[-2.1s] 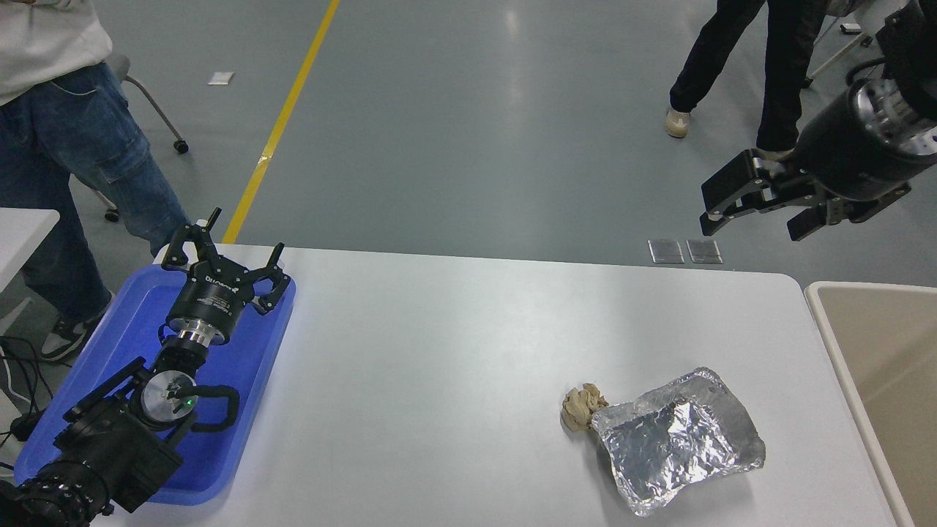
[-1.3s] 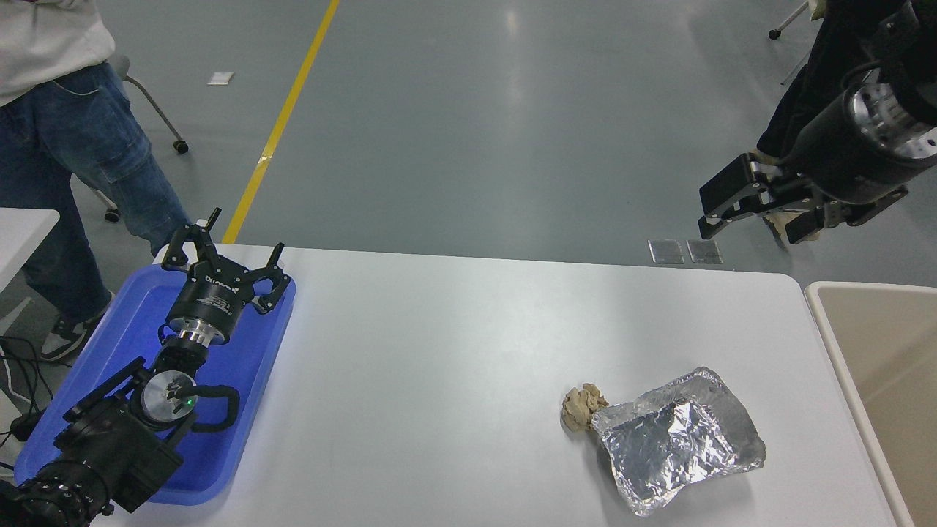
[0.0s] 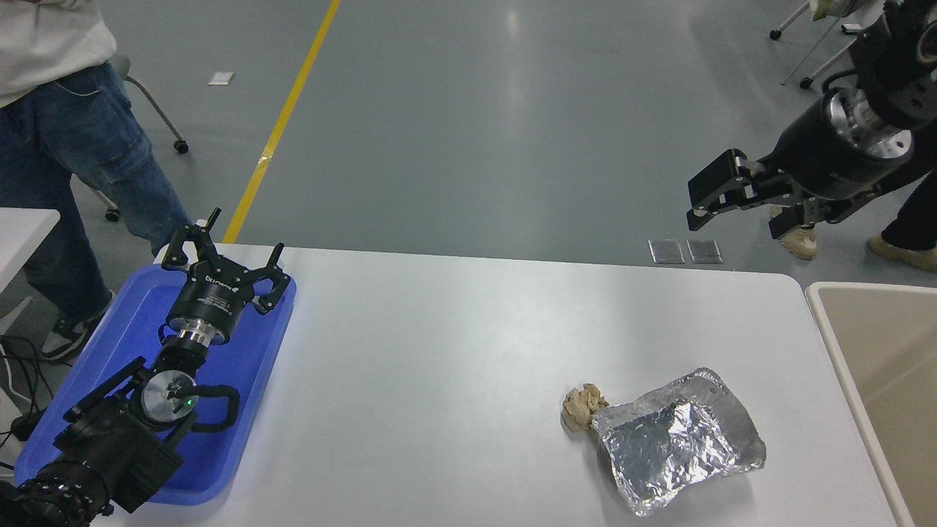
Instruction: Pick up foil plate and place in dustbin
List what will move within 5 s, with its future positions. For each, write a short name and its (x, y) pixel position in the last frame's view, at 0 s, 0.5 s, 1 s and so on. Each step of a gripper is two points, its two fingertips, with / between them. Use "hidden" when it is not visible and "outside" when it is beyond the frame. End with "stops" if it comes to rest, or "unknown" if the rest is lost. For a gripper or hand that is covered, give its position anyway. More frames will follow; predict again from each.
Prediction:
crumpled foil plate: (678, 439) (678, 439) (678, 439) (678, 439) (678, 439) (678, 439) (678, 439) (678, 439) (678, 425) (680, 414) (694, 365)
robot's right gripper: (700, 218)/(776, 227) (718, 256)/(792, 257) (714, 322)/(778, 306) (715, 354)/(777, 347) (712, 395)/(771, 396) (719, 412)/(778, 416) (717, 420)/(770, 424) (736, 428)/(743, 428) (737, 424)/(737, 424) (738, 412)/(738, 412) (765, 369)/(765, 369)

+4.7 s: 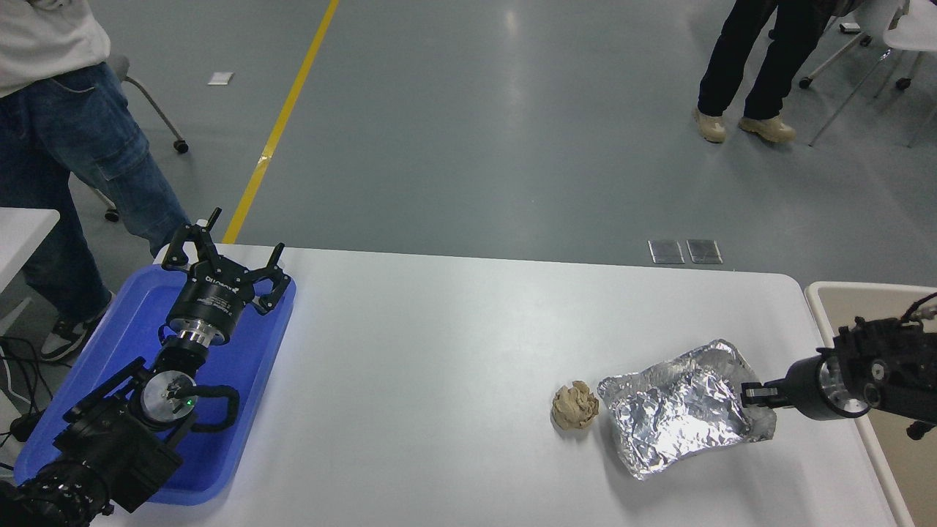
crumpled foil plate: (684, 408) (702, 334) (714, 258) (707, 185) (766, 159) (877, 162) (933, 197) (936, 273) (929, 340) (929, 428) hidden
robot's right gripper: (747, 401)/(747, 401) (775, 339)/(775, 339) (785, 251)/(785, 251) (782, 170)/(782, 170) (824, 150)/(824, 150) outside outside outside outside outside outside

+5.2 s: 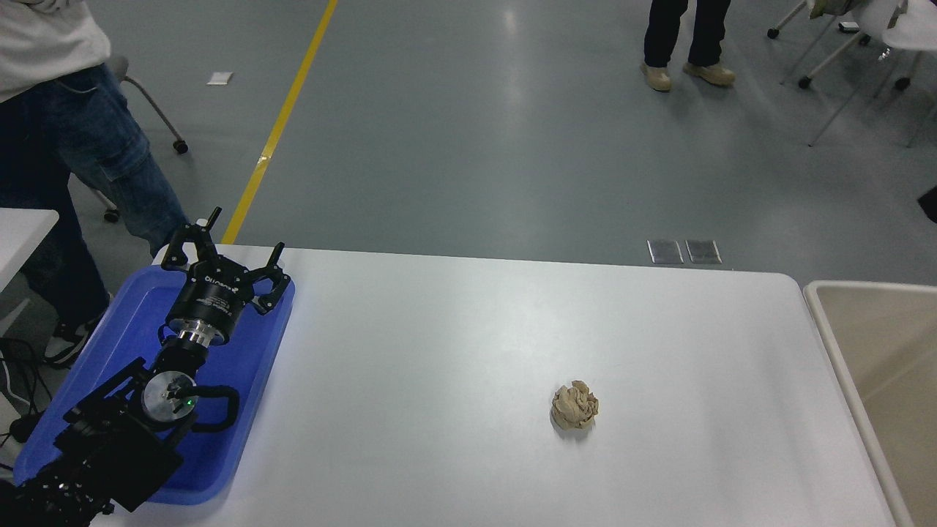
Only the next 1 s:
robot's right gripper: outside (787, 117)/(844, 140) (693, 154)/(754, 161)

